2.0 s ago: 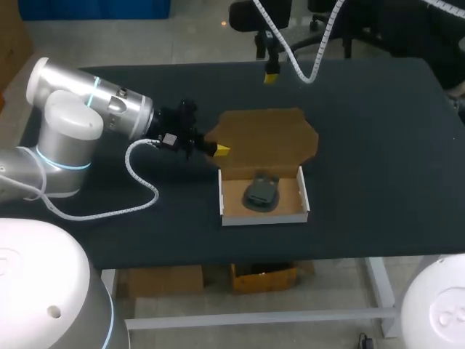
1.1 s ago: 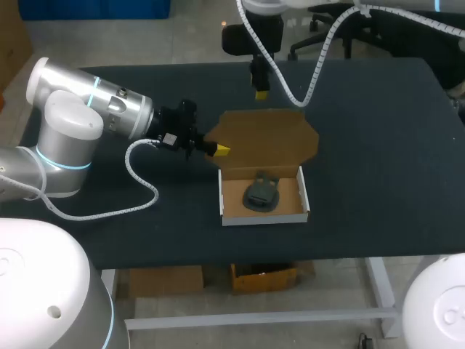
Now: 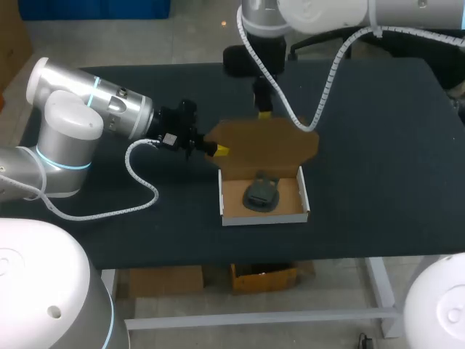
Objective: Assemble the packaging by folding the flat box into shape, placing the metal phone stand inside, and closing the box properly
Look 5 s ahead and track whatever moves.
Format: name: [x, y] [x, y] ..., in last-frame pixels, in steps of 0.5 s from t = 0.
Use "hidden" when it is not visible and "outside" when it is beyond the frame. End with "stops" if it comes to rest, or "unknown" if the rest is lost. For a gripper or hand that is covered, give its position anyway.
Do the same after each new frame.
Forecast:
white cardboard box: [262, 169] [262, 170] [262, 170] [262, 169] [262, 169] [263, 169] [263, 169] [263, 169] [264, 171] [264, 174] [264, 179]
robot's right gripper: [261, 106] [262, 113] [261, 117] [261, 120] [259, 120] [259, 117] [261, 101] [267, 93] [274, 93] [282, 93] [292, 103]

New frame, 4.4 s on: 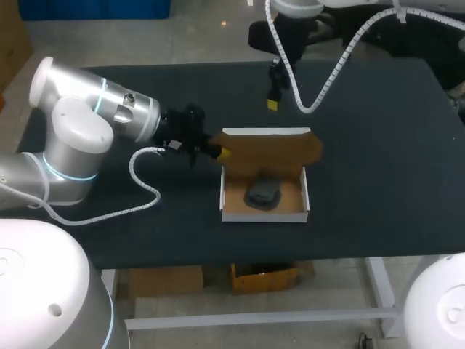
white cardboard box: [264, 173] [264, 178] [264, 182] [264, 187] [264, 189] [264, 190] [264, 192] stops
robot's left gripper: [227, 149] [224, 155] [226, 158] [226, 161] [226, 164] [226, 165] [226, 167] [227, 168] [226, 172] stops
robot's right gripper: [280, 93] [292, 101] [295, 106] [296, 110] [303, 128] [307, 129] [306, 141] [310, 150] [310, 156] [310, 161] [315, 169]

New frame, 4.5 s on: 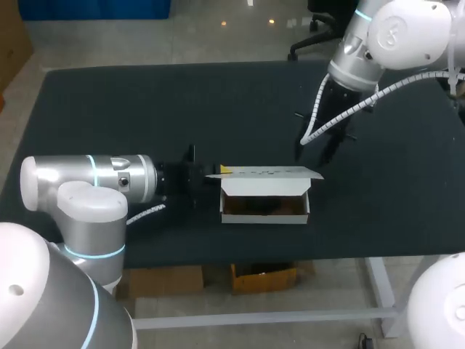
robot's left gripper: [226, 174] [226, 175] [226, 175] [221, 175] [207, 176] [186, 178] [183, 157] [191, 144] [198, 144] [206, 144] [213, 146]
robot's right gripper: [310, 161] [315, 169] [312, 171] [311, 172] [311, 173] [311, 175] [311, 176] [311, 177] [310, 178] [310, 186] [309, 187]

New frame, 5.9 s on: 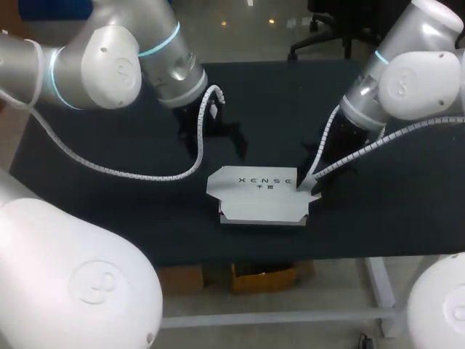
robot's left gripper: [223, 155] [230, 168] [229, 175] [230, 178] [226, 181] [223, 179] [223, 184] [223, 186] stops
robot's right gripper: [310, 187] [310, 188] [308, 187] [309, 190] [313, 193] [313, 194] [313, 196] [314, 198] [313, 195] stops

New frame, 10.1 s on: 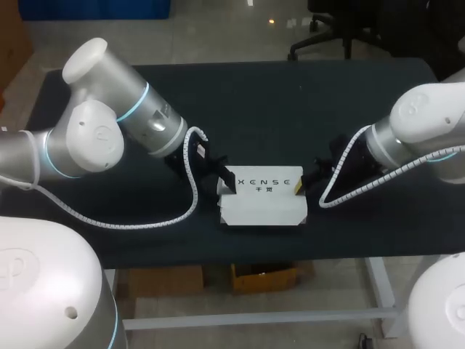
white cardboard box: [262, 196] [262, 194] [262, 192] [262, 191] [262, 190] [262, 188] [262, 186] [261, 185] stops
robot's left gripper: [224, 191] [225, 187] [225, 184] [225, 183] [226, 181] [225, 176] [226, 172] [226, 169] [224, 166] [224, 163] [224, 160]
robot's right gripper: [307, 194] [307, 192] [306, 187] [305, 182] [305, 179] [304, 176] [304, 173] [303, 170] [303, 167] [303, 164] [303, 162]

